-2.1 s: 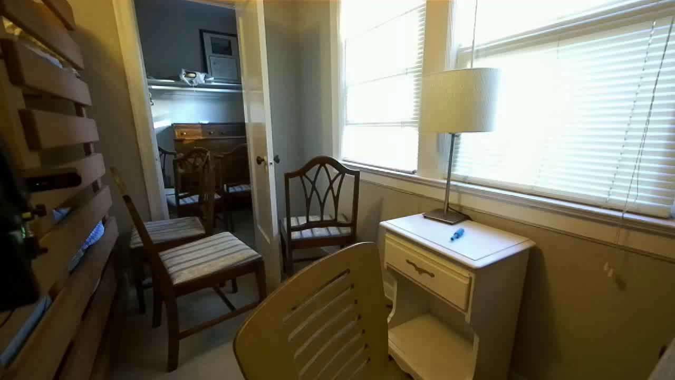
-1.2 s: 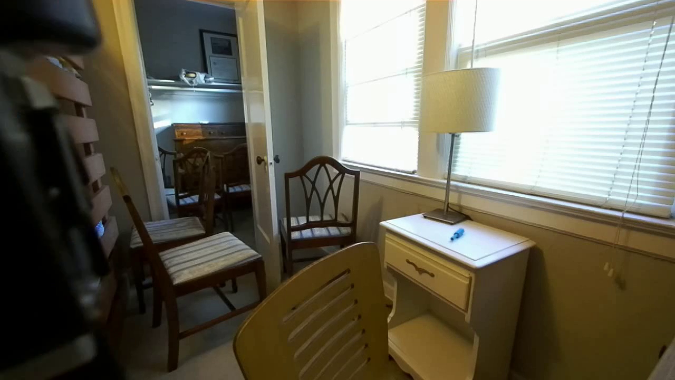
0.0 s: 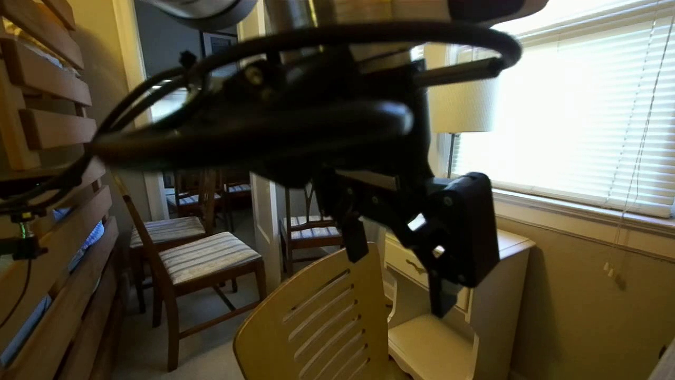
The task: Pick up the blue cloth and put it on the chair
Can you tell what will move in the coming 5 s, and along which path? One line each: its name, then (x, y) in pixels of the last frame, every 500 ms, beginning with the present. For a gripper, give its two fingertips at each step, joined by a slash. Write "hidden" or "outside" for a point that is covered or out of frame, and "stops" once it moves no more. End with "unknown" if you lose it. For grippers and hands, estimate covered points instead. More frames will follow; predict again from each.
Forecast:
gripper: (440, 307)/(361, 259) (514, 334)/(425, 279) (522, 342)/(431, 284) outside/(459, 321) outside/(504, 378) outside outside outside outside outside outside

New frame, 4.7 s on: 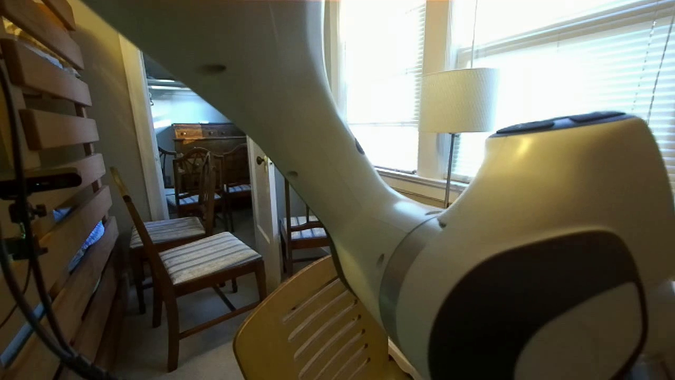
gripper: outside outside outside outside outside outside outside outside (447, 371)/(445, 369) (431, 336)/(429, 335) (411, 301)/(410, 300)

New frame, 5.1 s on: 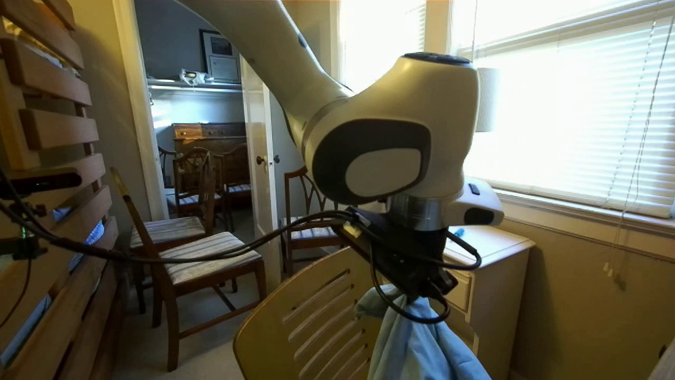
blue cloth: (421, 349) (407, 340) (397, 334) (397, 332) (397, 345) (397, 360) (397, 370) hidden hidden hidden hidden
gripper: (410, 299)/(409, 298) (398, 282)/(397, 281) (385, 264)/(385, 263) (387, 258)/(386, 257) (404, 300)/(403, 299) (407, 326)/(406, 325) (417, 353)/(404, 346) (434, 360)/(390, 338) (427, 346)/(375, 316) (405, 318)/(359, 283) (376, 312)/(335, 277)

